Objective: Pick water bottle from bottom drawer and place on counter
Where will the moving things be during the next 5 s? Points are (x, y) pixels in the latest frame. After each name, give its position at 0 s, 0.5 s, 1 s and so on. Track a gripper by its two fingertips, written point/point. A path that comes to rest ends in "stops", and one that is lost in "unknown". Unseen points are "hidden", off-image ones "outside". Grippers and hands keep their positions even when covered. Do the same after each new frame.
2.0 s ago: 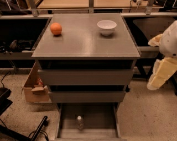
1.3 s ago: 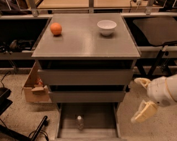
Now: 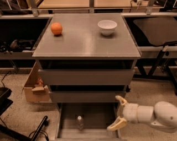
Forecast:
robot gripper: (108, 129)/(116, 97) (97, 128)/(105, 100) (91, 128)/(99, 102) (89, 128)/(97, 103) (87, 129)/(93, 104) (85, 130)/(89, 105) (84, 130)/(87, 106) (82, 131)/(85, 108) (79, 130)/(82, 110) (77, 128)/(80, 113) (74, 125)/(78, 116)

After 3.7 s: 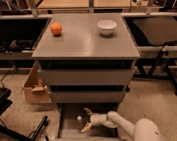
clear water bottle: (80, 123) (80, 123) (80, 123) (80, 122) (80, 120) (85, 114) (89, 108) (97, 91) (103, 70) (109, 55) (112, 45)
robot gripper: (81, 131)/(84, 108) (79, 129)/(82, 111) (76, 127)/(79, 114) (74, 124)/(78, 115) (75, 121)/(79, 113) (79, 115)/(84, 106) (83, 108)/(89, 99) (90, 89)/(97, 81) (95, 68)/(105, 60) (101, 51)/(111, 45) (104, 39)/(115, 35)

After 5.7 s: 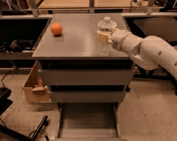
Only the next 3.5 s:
clear water bottle: (105, 37) (97, 34) (95, 33) stops
robot gripper: (97, 32)/(109, 29) (89, 29)/(100, 25) (87, 28)/(97, 24) (87, 28)/(98, 24) (87, 28)/(98, 24) (84, 33)/(103, 24) (81, 37)/(109, 23) (85, 35)/(112, 19)

